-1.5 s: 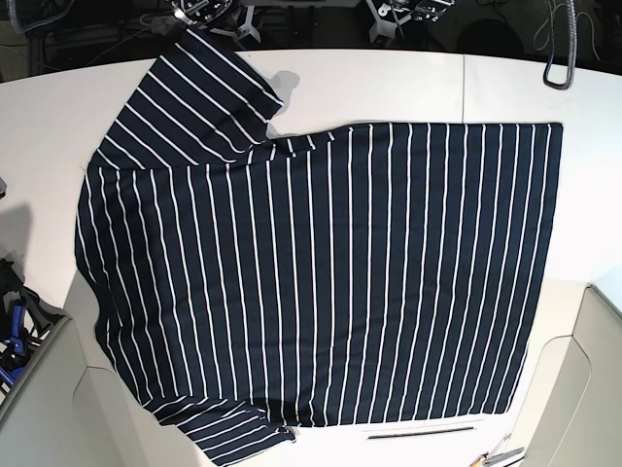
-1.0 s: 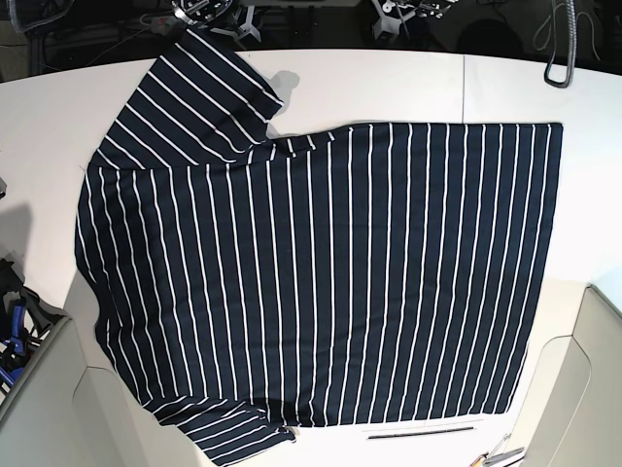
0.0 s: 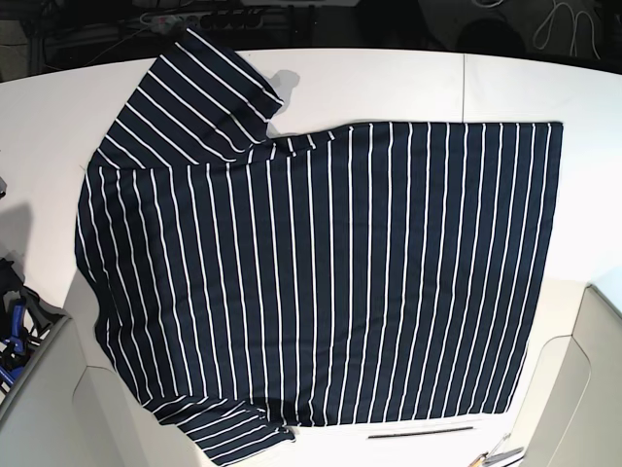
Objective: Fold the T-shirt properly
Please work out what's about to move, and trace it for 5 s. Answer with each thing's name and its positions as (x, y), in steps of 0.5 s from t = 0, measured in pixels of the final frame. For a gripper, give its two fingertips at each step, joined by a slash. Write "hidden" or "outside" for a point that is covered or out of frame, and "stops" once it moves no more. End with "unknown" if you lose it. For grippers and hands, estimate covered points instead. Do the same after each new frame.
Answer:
navy white-striped T-shirt: (309, 266) (309, 266) (309, 266) (309, 266) (309, 266) (309, 266) (309, 266) (309, 266) (310, 272) (316, 291) (315, 304)
robot's left gripper: outside outside (574, 54)/(557, 50) (579, 100)/(551, 95) (604, 128)/(572, 128) (596, 140)/(570, 146) (555, 134)/(528, 132) (542, 127)/(516, 122) (530, 132)/(528, 131) (567, 187)/(565, 187) (557, 245)/(555, 244)
robot's right gripper: outside outside (83, 109)/(83, 109) (109, 100)/(77, 100) (162, 93)/(132, 91) (188, 91)/(159, 90) (189, 91)/(160, 89) (198, 87)/(170, 88) (187, 85)/(186, 85) (141, 161)/(140, 161) (129, 245)/(128, 245)

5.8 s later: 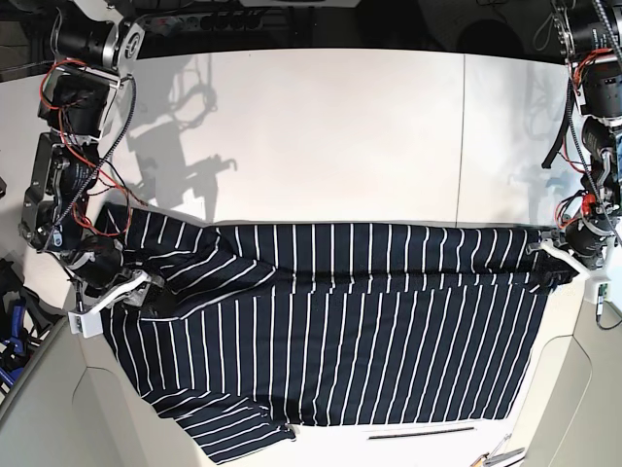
navy white-striped T-shirt: (313, 325) (313, 324) (313, 324) (313, 324) (311, 317) (311, 279) (310, 234) (308, 214) stops
robot's left gripper: (553, 285)/(535, 286) (580, 265)/(563, 271) (566, 243)/(543, 253) (565, 252)/(551, 260) (548, 257)/(547, 258) (560, 216)/(558, 216) (582, 154)/(580, 154) (576, 139)/(574, 139) outside/(611, 156) (614, 232)/(590, 233) (586, 280)/(565, 286)
robot's right gripper: (169, 315)/(147, 310) (104, 266)/(82, 251) (115, 231)/(95, 217) (153, 243)/(137, 235) (138, 247)/(136, 247) (115, 187)/(114, 186) (91, 132)/(90, 132) (80, 113)/(78, 113) (16, 140)/outside (30, 281)/(7, 267) (95, 305)/(72, 292)

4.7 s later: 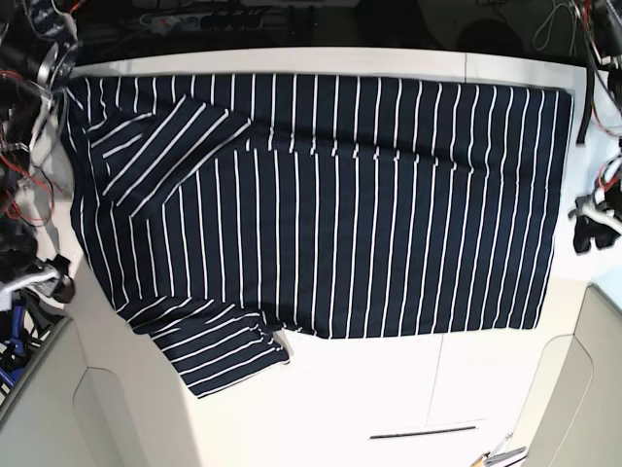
navy white-striped T-shirt: (309, 211) (309, 211) (309, 211) (309, 211) (309, 211) (311, 213) (306, 195) (301, 180) stops
robot's left gripper: (596, 250)/(573, 253) (573, 282)/(554, 291) (543, 282)/(523, 291) (548, 283)/(528, 292) (532, 289)/(531, 289) (527, 304)/(526, 304) (543, 284)/(542, 284) (543, 225)/(542, 225) (577, 260)/(564, 262) (561, 254)/(542, 257) (537, 258)/(519, 261)
robot's right gripper: (70, 304)/(47, 289) (114, 301)/(89, 289) (157, 312)/(132, 300) (153, 312)/(129, 301) (148, 303)/(145, 302) (142, 321)/(140, 321) (123, 292)/(121, 291) (114, 227)/(112, 227) (89, 253)/(69, 247) (81, 294)/(62, 285) (107, 304)/(88, 294)

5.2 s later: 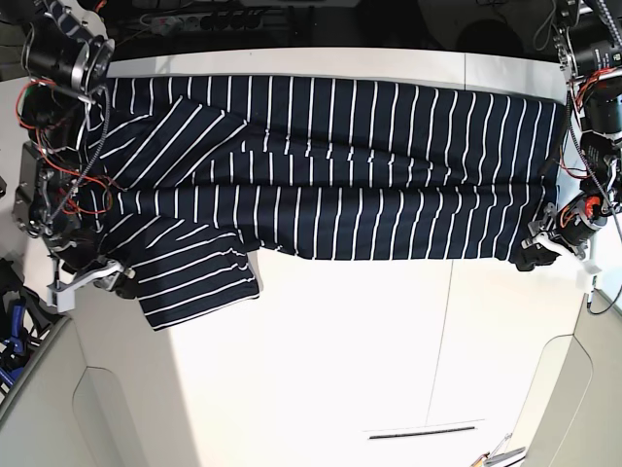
navy white-striped T-shirt: (300, 178) (300, 178) (302, 176) (305, 164) (307, 152) (306, 149) stops
robot's left gripper: (531, 259)/(512, 261) (522, 253)/(512, 254) (527, 248)/(526, 248) (546, 234)/(545, 234) (553, 202)/(552, 201) (544, 171)/(542, 171) (562, 193)/(550, 188) (581, 179)/(561, 175) (572, 164)/(545, 160) (556, 161)/(528, 154) (532, 157)/(509, 149)
robot's right gripper: (134, 300)/(115, 291) (180, 300)/(169, 295) (165, 309)/(164, 309) (131, 267)/(129, 267) (99, 206)/(97, 206) (105, 152)/(104, 152) (95, 172)/(68, 175) (55, 194)/(55, 194) (70, 174)/(70, 174) stops

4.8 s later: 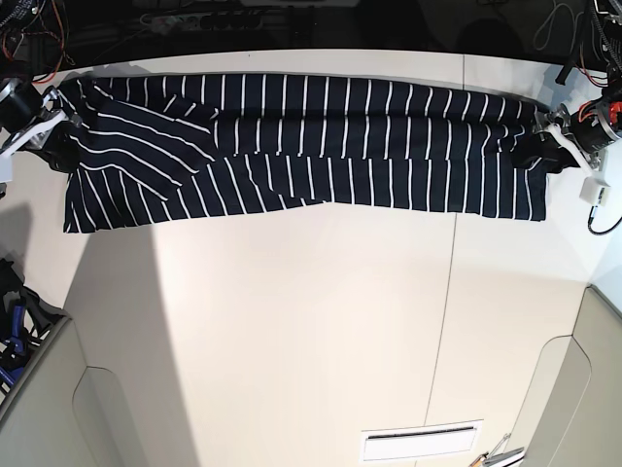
navy white-striped T-shirt: (304, 148) (301, 147) (340, 165) (308, 163) (276, 157) stops
robot's left gripper: (534, 158)/(506, 149) (523, 160)/(521, 159) (589, 208)/(586, 207) (476, 210)/(473, 207) (371, 176)/(368, 173) (333, 182)/(309, 158) (334, 168)/(311, 144) (372, 190)/(348, 169) (406, 197)/(383, 181) (427, 199)/(403, 182) (427, 199)/(403, 182)
robot's right gripper: (74, 173)/(74, 173) (74, 179)/(74, 179) (52, 192)/(52, 192) (50, 194)/(50, 194) (43, 196)/(43, 196) (73, 172)/(49, 167) (146, 158)/(126, 155) (163, 160)/(141, 158) (153, 172)/(128, 170) (115, 188)/(90, 185) (180, 172)/(157, 171)

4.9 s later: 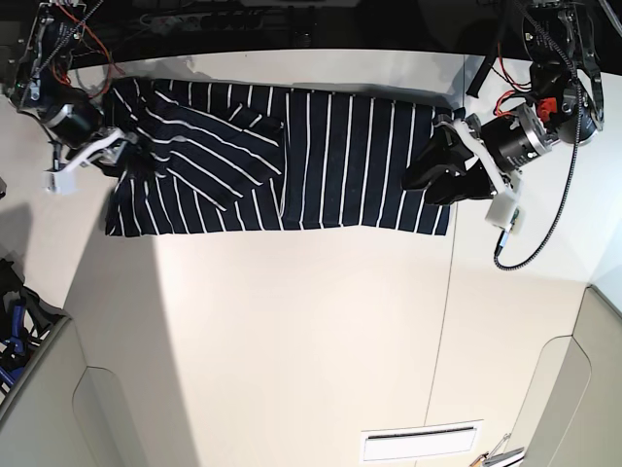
navy white-striped T-shirt: (279, 159) (282, 158) (193, 174) (172, 197) (196, 189) (220, 180) (229, 177) (229, 177) (234, 183) (242, 187) (245, 179)
robot's left gripper: (427, 199)/(403, 182) (432, 201)/(408, 184) (480, 190)/(455, 177) (479, 185)/(454, 172) (474, 180)/(450, 168) (445, 183)/(442, 181) (336, 139)/(333, 135) (270, 116)/(267, 113) (277, 142)/(274, 139) (358, 215)/(354, 212) (347, 182)/(344, 179)
robot's right gripper: (158, 174)/(136, 171) (176, 166)/(173, 166) (51, 210)/(48, 210) (130, 235)/(126, 237) (332, 156)/(303, 188) (251, 274)/(241, 279) (166, 326)/(166, 326) (189, 305)/(188, 305) (197, 290)/(196, 290) (199, 243)/(198, 243) (167, 272)/(166, 272)

